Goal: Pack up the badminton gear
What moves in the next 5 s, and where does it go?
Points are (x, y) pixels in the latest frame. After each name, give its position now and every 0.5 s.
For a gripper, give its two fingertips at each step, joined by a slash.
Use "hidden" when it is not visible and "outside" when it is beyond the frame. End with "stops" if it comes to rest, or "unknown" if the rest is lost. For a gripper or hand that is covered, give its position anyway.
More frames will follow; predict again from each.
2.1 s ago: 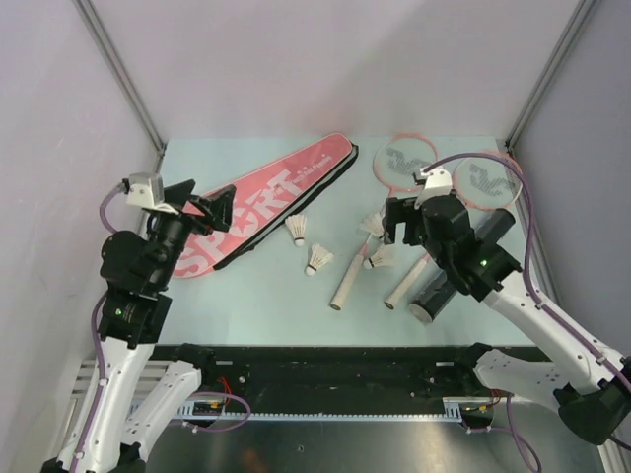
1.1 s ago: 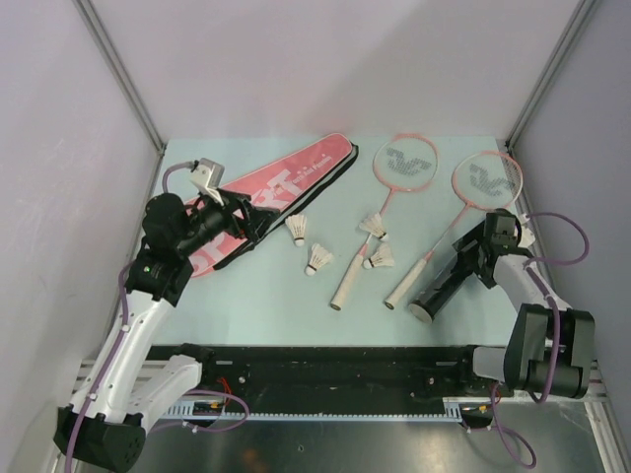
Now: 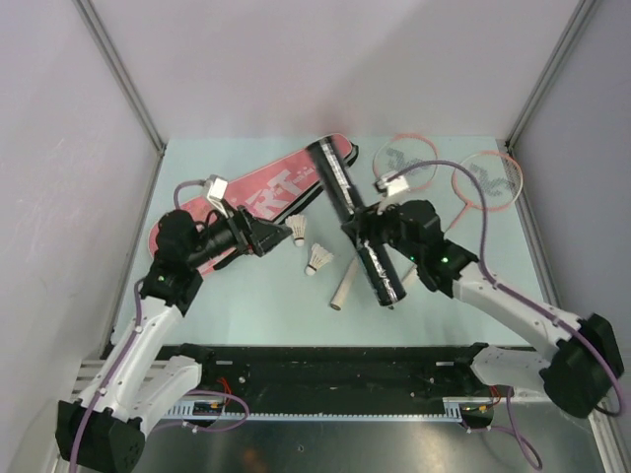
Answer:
black shuttlecock tube: (356, 221) (324, 244) (306, 250) (288, 235) (281, 223) (281, 222) (297, 220) (326, 226) (319, 255) (309, 265) (298, 271)
clear plastic tube lid: (392, 299) (382, 306) (376, 298) (375, 257) (376, 228) (375, 222) (385, 211) (397, 194) (372, 199) (365, 209) (359, 216)
robot's left gripper: (273, 222)/(291, 228) (288, 230)/(300, 222) (278, 223)/(286, 214) (244, 216)/(245, 201) (241, 215)/(233, 198) (240, 215)/(230, 199) (255, 229)/(248, 208) (279, 286)/(281, 278) (308, 226)/(329, 245) (316, 240)/(339, 266) (325, 239)/(342, 258)
robot's right gripper: (345, 225)/(366, 215) (314, 256)/(328, 239) (299, 265)/(321, 240) (360, 237)/(384, 245) (361, 247)/(368, 255) (340, 216)/(345, 219) (354, 199)/(358, 202) (370, 179)/(380, 183) (342, 214)/(353, 212) (336, 219)/(349, 219) (329, 220)/(347, 223)

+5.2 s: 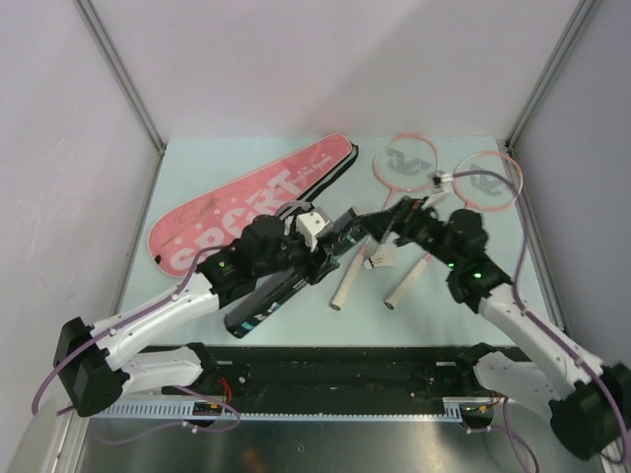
black shuttlecock tube: (295, 273) (289, 278) (287, 283) (292, 285) (287, 286) (283, 278) (281, 270) (283, 272) stops
clear plastic tube lid: (358, 219) (355, 238) (355, 247) (369, 258) (392, 259) (432, 274) (464, 290) stops
robot's left gripper: (322, 241)/(338, 262) (315, 252)/(328, 277) (317, 260)/(327, 286) (324, 261)/(333, 288) (319, 262)/(328, 288) (311, 255)/(322, 281) (305, 242)/(319, 269) (309, 245)/(322, 273) (312, 249)/(324, 276) stops
robot's right gripper: (356, 217)/(375, 216) (362, 248)/(371, 237) (353, 261)/(355, 256) (366, 263)/(366, 263) (392, 257)/(392, 257) (436, 254)/(436, 254) (451, 274)/(470, 289) (388, 257)/(405, 261) (375, 254)/(387, 255) (379, 241)/(397, 240) (377, 249)/(377, 249)

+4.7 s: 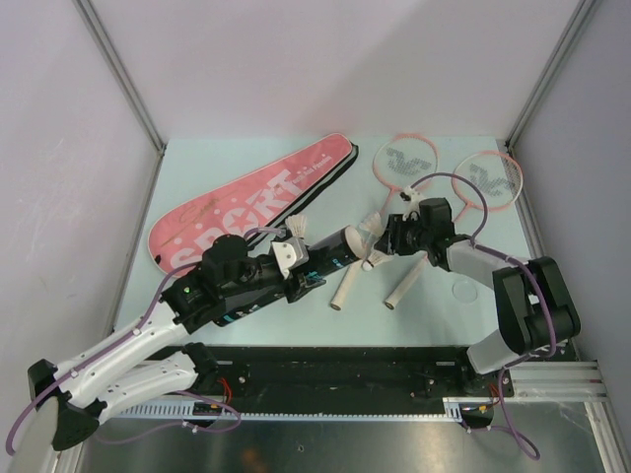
white feather shuttlecock: (377, 257) (385, 238) (376, 228) (359, 236) (350, 244) (338, 228) (334, 226) (335, 227) (336, 227) (340, 234) (346, 246)
white feather shuttlecock: (375, 228) (375, 228) (375, 228) (375, 228) (375, 228) (375, 228) (375, 228) (378, 236) (385, 229) (382, 246) (380, 235)
robot's left gripper: (315, 251)/(326, 279) (314, 248)/(326, 275) (316, 250)/(327, 277) (316, 251)/(328, 278) (315, 253)/(326, 280) (301, 240)/(317, 265) (298, 239)/(314, 263) (299, 239)/(315, 265) (299, 240)/(315, 265) (305, 245)/(319, 271) (312, 254)/(323, 282)
robot's right gripper: (375, 246)/(386, 245) (387, 229)/(387, 229) (381, 220)/(381, 220) (353, 239)/(358, 235) (354, 239)/(356, 236) (391, 192)/(413, 208) (374, 205)/(392, 216) (383, 220)/(383, 220) (396, 209)/(396, 209) (384, 226)/(384, 226) (381, 211)/(381, 211)

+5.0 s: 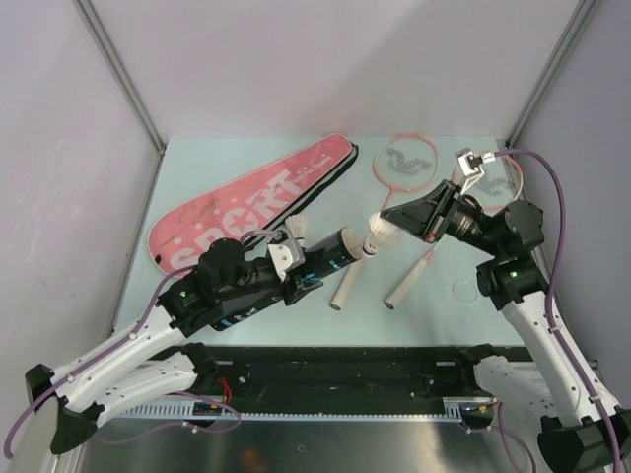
black shuttlecock tube: (284, 280) (285, 282) (294, 285) (292, 280) (290, 277) (279, 268) (261, 255) (266, 258) (276, 265) (281, 273) (280, 277)
white feather shuttlecock: (381, 235) (353, 245) (339, 249) (338, 244) (334, 240) (316, 227) (287, 207) (296, 211) (314, 222) hidden hidden
white feather shuttlecock: hidden hidden (317, 259) hidden hidden hidden (317, 259) (317, 259) (349, 214) (342, 219) (330, 233)
robot's left gripper: (312, 253)/(323, 281) (312, 257)/(323, 286) (310, 261)/(320, 289) (310, 253)/(323, 280) (312, 260)/(323, 287) (289, 236)/(308, 258) (262, 224)/(287, 243) (271, 227)/(294, 247) (286, 234)/(306, 256) (298, 246)/(314, 270) (298, 248)/(314, 272)
robot's right gripper: (382, 212)/(382, 212) (348, 226)/(349, 226) (326, 229)/(340, 222) (353, 243)/(373, 229) (328, 253)/(347, 239) (374, 196)/(399, 190) (327, 243)/(341, 238) (317, 250)/(318, 249) (355, 201)/(355, 201) (342, 217)/(342, 217) (327, 238)/(329, 236)

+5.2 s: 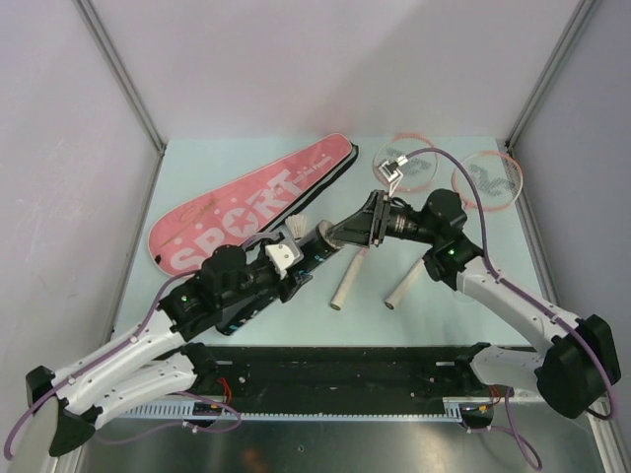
black shuttlecock tube: (279, 278) (262, 264) (243, 256) (243, 256) (250, 258) (267, 265) (265, 263) (272, 268) (282, 279) (285, 284) (286, 285)
white feather shuttlecock: (327, 236) (297, 211) (265, 194) (267, 195) (279, 200) (306, 211) (302, 210) (314, 218) (332, 237) hidden hidden
white feather shuttlecock: (297, 229) hidden (297, 229) (300, 232) (310, 242) (317, 245) (316, 245) (339, 209) (357, 208) (351, 234) (344, 245)
robot's left gripper: (296, 250)/(312, 274) (263, 228)/(287, 246) (239, 221)/(267, 234) (240, 221)/(268, 235) (255, 225)/(281, 241) (273, 232)/(295, 251) (271, 230)/(293, 250) (281, 235)/(302, 256) (304, 254)/(318, 279) (305, 258)/(318, 283) (308, 261)/(320, 287)
robot's right gripper: (326, 233)/(328, 230) (349, 170)/(365, 172) (306, 187)/(328, 201) (303, 218)/(309, 221) (338, 213)/(338, 213) (334, 194)/(347, 194) (316, 244)/(325, 241) (345, 203)/(345, 203) (366, 214)/(366, 214) (364, 243)/(364, 243) (332, 259)/(341, 248)

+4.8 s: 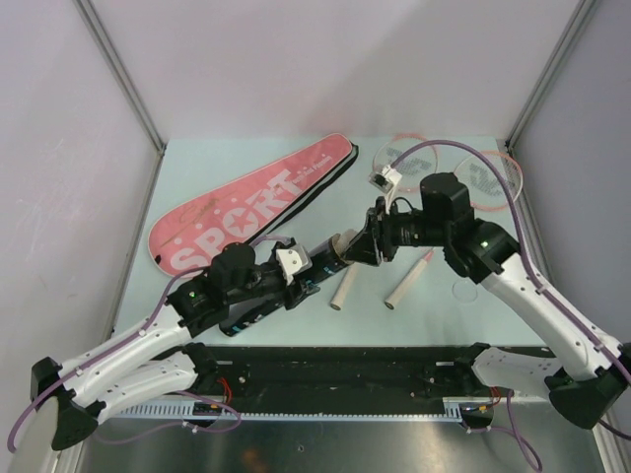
black shuttlecock tube: (286, 285) (285, 286) (283, 280) (278, 273) (280, 274) (284, 278) (292, 287) (293, 290) (291, 292) (289, 295) (285, 301)
clear plastic tube lid: (464, 290) (464, 290) (464, 290) (464, 290) (464, 290) (424, 258) (383, 234) (361, 248) (352, 260) (345, 266) (340, 274)
white feather shuttlecock: (344, 245) hidden (331, 242) (323, 233) (322, 234) (330, 240) (342, 256) (345, 263) (344, 265) (341, 269) (336, 276)
robot's left gripper: (308, 260)/(319, 286) (308, 262)/(319, 289) (301, 254)/(315, 279) (294, 245)/(310, 269) (295, 246)/(311, 271) (300, 249)/(314, 275) (316, 265)/(324, 293) (318, 268)/(326, 296) (316, 272)/(323, 300) (314, 274)/(321, 302) (310, 279)/(316, 308)
robot's right gripper: (341, 254)/(346, 247) (313, 265)/(320, 254) (361, 229)/(375, 219) (460, 264)/(467, 269) (453, 278)/(460, 284) (439, 267)/(439, 267) (375, 231)/(375, 231) (352, 264)/(352, 264) (347, 271)/(347, 271) (340, 273)/(340, 273) (330, 277)/(329, 276)

